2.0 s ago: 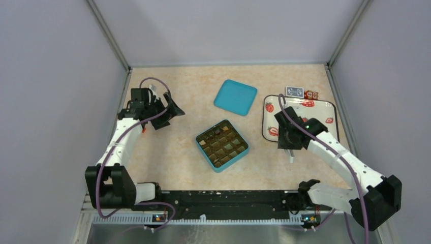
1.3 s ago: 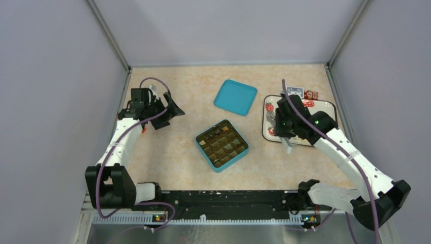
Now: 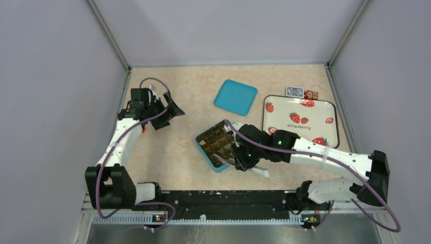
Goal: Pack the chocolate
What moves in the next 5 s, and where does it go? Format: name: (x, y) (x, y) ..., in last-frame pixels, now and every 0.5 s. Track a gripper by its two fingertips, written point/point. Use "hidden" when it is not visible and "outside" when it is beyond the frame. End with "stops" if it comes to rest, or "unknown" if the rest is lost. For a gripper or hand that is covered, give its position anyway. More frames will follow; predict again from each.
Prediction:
metal tongs: (241, 165) (250, 155) (276, 143) (293, 142) (291, 140) (291, 140) (290, 142) (289, 143) (289, 145) stops
robot's right gripper: (237, 166)/(241, 163) (239, 162)/(242, 159) (285, 136)/(291, 137) (290, 145)/(299, 147) (287, 144)/(296, 146) (286, 145)/(294, 147) (286, 146)/(293, 148) (284, 145)/(291, 147) (283, 147)/(291, 148) stops

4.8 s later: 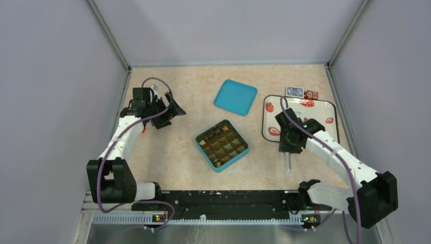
metal tongs: (288, 148) (283, 139) (262, 146) (251, 161) (251, 164) (252, 163) (253, 163) (264, 156) (280, 149) (296, 142) (300, 141)
dark brown chocolate: hidden (278, 119) (245, 125) (227, 145) (227, 149) stops
robot's right gripper: (284, 150)/(290, 151) (283, 142)/(289, 142) (255, 148)/(260, 146) (246, 162)/(250, 159) (246, 166)/(250, 163) (245, 169)/(249, 165) (245, 166)/(249, 163) (266, 145)/(270, 144) (298, 143)/(306, 146) (294, 144)/(302, 147) (294, 144)/(303, 148)

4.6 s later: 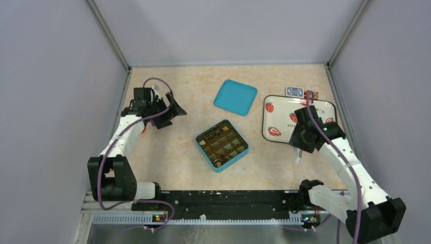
metal tongs: (300, 140) (300, 141) (300, 142) (299, 143) (297, 142) (286, 141) (261, 149) (257, 161) (257, 160) (262, 154) (283, 139)
light brown chocolate: hidden hidden hidden hidden hidden hidden (240, 134) (234, 149) (234, 152) stops
robot's right gripper: (294, 144)/(302, 147) (294, 144)/(303, 148) (294, 146)/(302, 150) (292, 146)/(300, 150) (292, 146)/(299, 148) (288, 135)/(295, 137) (256, 151)/(261, 149) (252, 161)/(258, 158) (252, 161)/(258, 158) (252, 158)/(258, 155) (286, 135)/(292, 136)

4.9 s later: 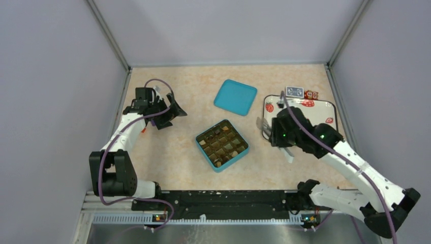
metal tongs: (275, 140) (304, 138) (309, 137) (312, 136) (309, 137) (305, 138) (301, 139) (297, 140) (295, 133) (269, 142) (267, 150)
light brown chocolate: hidden hidden hidden hidden hidden hidden hidden (288, 127) (284, 116) (248, 127) (247, 136)
robot's right gripper: (271, 139)/(277, 138) (299, 139)/(305, 142) (303, 143)/(312, 147) (303, 144)/(312, 148) (300, 145)/(309, 149) (298, 145)/(306, 148) (298, 145)/(304, 147) (293, 142)/(300, 144) (293, 132)/(299, 133) (264, 141)/(270, 139) (264, 152)/(270, 150)

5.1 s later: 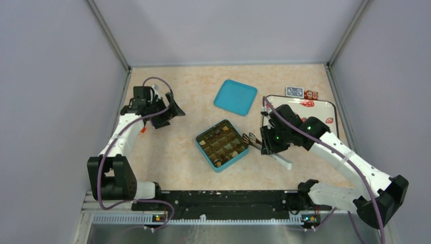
blue square lid: (236, 97) (236, 97) (236, 97) (236, 97) (236, 97) (236, 97) (236, 97) (236, 97) (235, 97) (231, 96) (232, 108)
light brown chocolate: (247, 137) (244, 140) (242, 145) (239, 151) stops
robot's left gripper: (170, 123)/(184, 114) (170, 124)/(184, 114) (183, 112)/(198, 103) (192, 112)/(207, 104) (194, 105)/(209, 98) (194, 105)/(209, 98) (196, 106)/(211, 99) (190, 107)/(205, 101) (186, 113)/(201, 107) (183, 108)/(197, 101) (192, 106)/(203, 99)
robot's right gripper: (263, 152)/(269, 150) (262, 155)/(267, 153) (260, 158)/(266, 155) (259, 160)/(266, 156) (262, 147)/(266, 146) (258, 147)/(265, 145) (252, 135)/(265, 133) (246, 103)/(254, 105) (248, 105)/(251, 105) (248, 98)/(248, 98) (245, 90)/(245, 90)

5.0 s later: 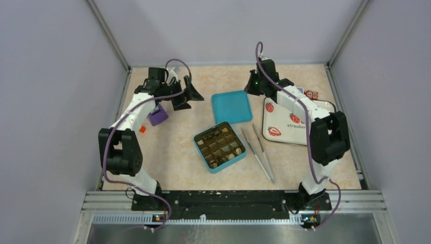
blue square lid: (232, 108) (232, 108) (232, 107) (227, 104) (222, 104) (222, 101) (220, 104) (220, 101) (219, 94) (220, 82) (218, 83)
robot's left gripper: (191, 106)/(203, 99) (190, 108)/(202, 99) (191, 113)/(203, 105) (196, 119)/(208, 111) (198, 115)/(209, 109) (198, 114)/(210, 108) (202, 113)/(213, 107) (206, 102)/(207, 102) (205, 94)/(206, 93) (203, 83)/(203, 83) (203, 86)/(203, 86)
robot's right gripper: (245, 90)/(245, 90) (248, 100)/(254, 100) (250, 106)/(250, 106) (245, 105)/(245, 105) (240, 105)/(241, 105) (241, 101)/(241, 101) (239, 104)/(239, 104) (238, 103)/(238, 103) (235, 93)/(244, 96) (238, 86)/(244, 87) (233, 88)/(233, 88)

